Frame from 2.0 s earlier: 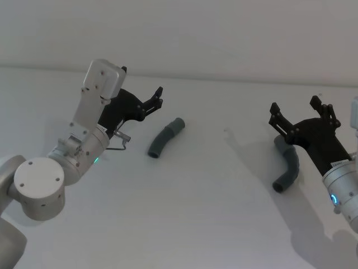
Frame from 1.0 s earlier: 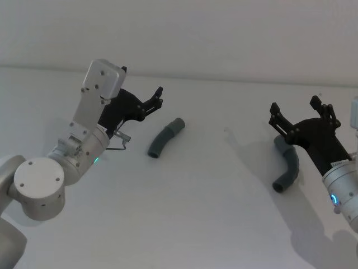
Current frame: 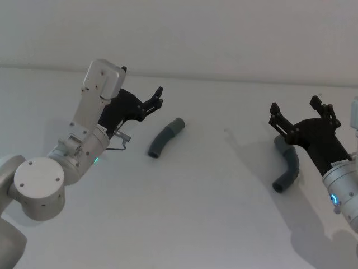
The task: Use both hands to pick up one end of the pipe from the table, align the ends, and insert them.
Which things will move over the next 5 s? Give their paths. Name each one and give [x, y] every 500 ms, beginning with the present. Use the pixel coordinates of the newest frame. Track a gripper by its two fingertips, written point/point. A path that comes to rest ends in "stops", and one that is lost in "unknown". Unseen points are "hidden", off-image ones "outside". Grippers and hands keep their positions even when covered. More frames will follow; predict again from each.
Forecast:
robot's left gripper: [126, 69]/[160, 90] [126, 69]/[160, 90] [126, 69]/[160, 90] [132, 73]/[165, 94] [142, 85]/[173, 105] [149, 101]/[176, 124] [149, 112]/[174, 137] [152, 117]/[177, 141] [156, 120]/[180, 143] [159, 123]/[180, 142] [165, 129]/[175, 138]

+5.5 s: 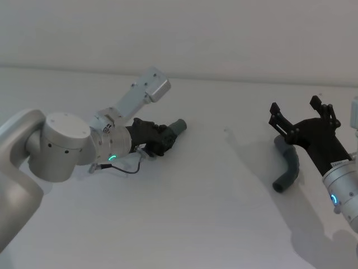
gray hose with open socket: [290, 163] [290, 163] [290, 163] [290, 163] [290, 163] [290, 163] [290, 163] [290, 163] [290, 164] [290, 164] [289, 155]
robot's right gripper: [273, 105]/[313, 97] [271, 112]/[309, 101] [277, 132]/[315, 119] [280, 149]/[317, 139] [274, 154]/[311, 146] [273, 155]/[310, 148] [273, 156]/[309, 149] [276, 154]/[303, 150] [285, 153]/[295, 152] [286, 153]/[294, 152] [286, 147]/[294, 146]

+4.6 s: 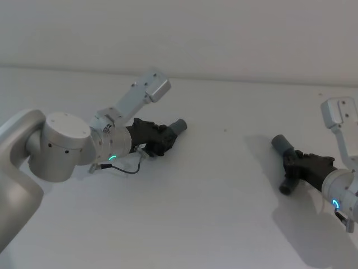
gray hose with white connector: [167, 136] [167, 131] [168, 120] [171, 112] [173, 103] [176, 95] [180, 106] [185, 111] [187, 111] [189, 111] [190, 109]
gray hose with open socket: [290, 164] [289, 152] [292, 124] [293, 125] [293, 126] [294, 127] [293, 148] [289, 150] [285, 141] [282, 134] [282, 133]
robot's left gripper: [166, 130]/[174, 137] [166, 125]/[174, 133] [168, 114]/[175, 122] [166, 101]/[172, 110] [167, 88]/[173, 98] [174, 89]/[178, 100] [179, 98]/[181, 110] [186, 104]/[186, 116] [188, 106]/[188, 118] [190, 104]/[190, 116] [191, 102]/[191, 114]
robot's right gripper: [286, 153]/[294, 152] [286, 143]/[294, 141] [289, 113]/[297, 112] [291, 95]/[298, 92] [288, 99]/[295, 94] [285, 119]/[290, 111] [286, 142]/[288, 133] [281, 146]/[284, 136] [276, 132]/[280, 122] [273, 130]/[278, 121] [273, 130]/[277, 120]

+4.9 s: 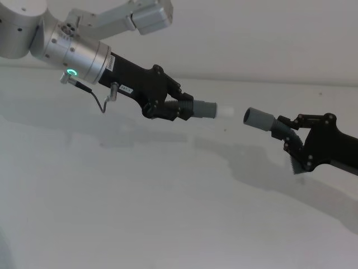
gray hose with white connector: [190, 109] [191, 109] [192, 110] [194, 112] [197, 113] [199, 114] [200, 114] [202, 114] [206, 113] stops
robot's left gripper: [191, 103]/[191, 114] [192, 102]/[191, 114] [193, 103]/[192, 115] [195, 105]/[194, 117] [198, 106]/[197, 118] [200, 108]/[199, 120] [201, 109]/[200, 120] [203, 108]/[201, 120] [207, 107]/[206, 119] stops
robot's right gripper: [273, 130]/[277, 120] [273, 130]/[277, 121] [272, 132]/[276, 123] [271, 135]/[275, 126] [269, 136]/[274, 127] [268, 135]/[273, 126] [268, 134]/[273, 125] [269, 133]/[274, 124] [269, 136]/[274, 126] stops

